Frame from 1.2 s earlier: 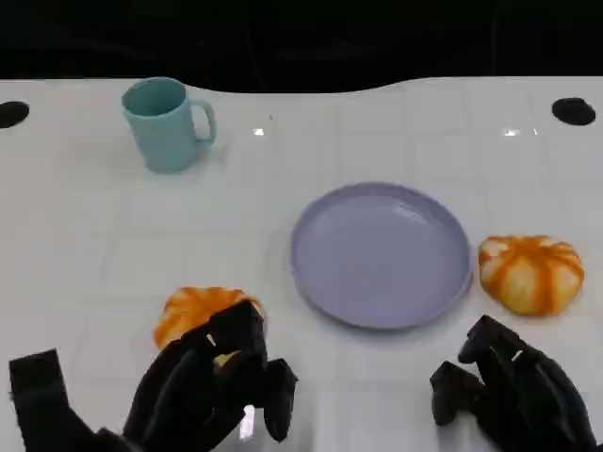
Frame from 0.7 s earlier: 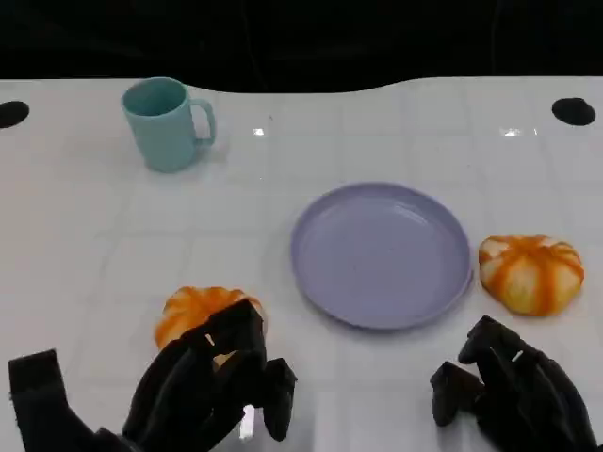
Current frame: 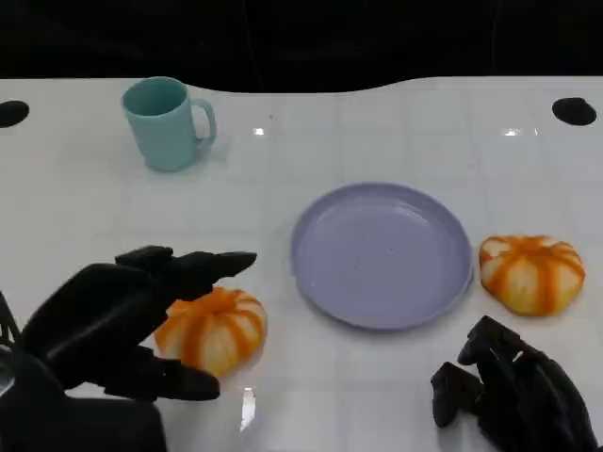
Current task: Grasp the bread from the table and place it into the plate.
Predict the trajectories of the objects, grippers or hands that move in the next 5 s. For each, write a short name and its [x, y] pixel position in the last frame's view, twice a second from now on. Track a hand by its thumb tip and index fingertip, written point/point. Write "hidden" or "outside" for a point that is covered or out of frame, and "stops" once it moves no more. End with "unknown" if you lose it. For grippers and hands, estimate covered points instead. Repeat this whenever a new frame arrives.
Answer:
orange-striped bread bun: [210, 332] [210, 332] [214, 328] [225, 282] [253, 218] [333, 195] [370, 210] [370, 199] [357, 215] [368, 238] [384, 239]
left robot hand: [217, 389]/[254, 257] [190, 379]/[238, 269] [192, 370]/[232, 290] [217, 327]/[231, 255] [259, 270]/[249, 194] [323, 247]/[334, 172] [343, 255]/[378, 189] [337, 260]/[377, 187] [334, 265]/[364, 208] [344, 270]/[363, 222] [346, 272]/[361, 226]
right robot hand: [441, 424]/[463, 361] [442, 425]/[463, 362] [444, 427]/[464, 363] [445, 427]/[464, 363] [445, 426]/[464, 362] [445, 426]/[464, 361] [444, 426]/[464, 361] [442, 427]/[463, 363] [439, 429]/[459, 365] [436, 433]/[456, 368] [436, 437]/[457, 372]

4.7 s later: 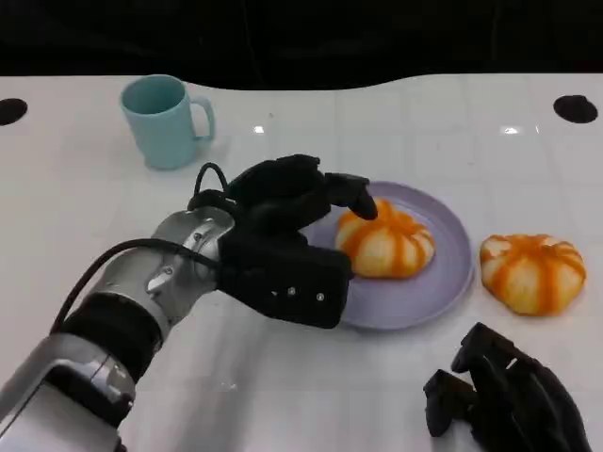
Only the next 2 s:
left robot hand: [350, 272]/[371, 217] [344, 271]/[354, 232] [304, 391]/[274, 333] [282, 417]/[248, 349] [272, 417]/[241, 348]
right robot hand: [435, 434]/[456, 369] [436, 439]/[457, 374] [440, 436]/[461, 371] [444, 428]/[464, 364] [443, 420]/[463, 357]

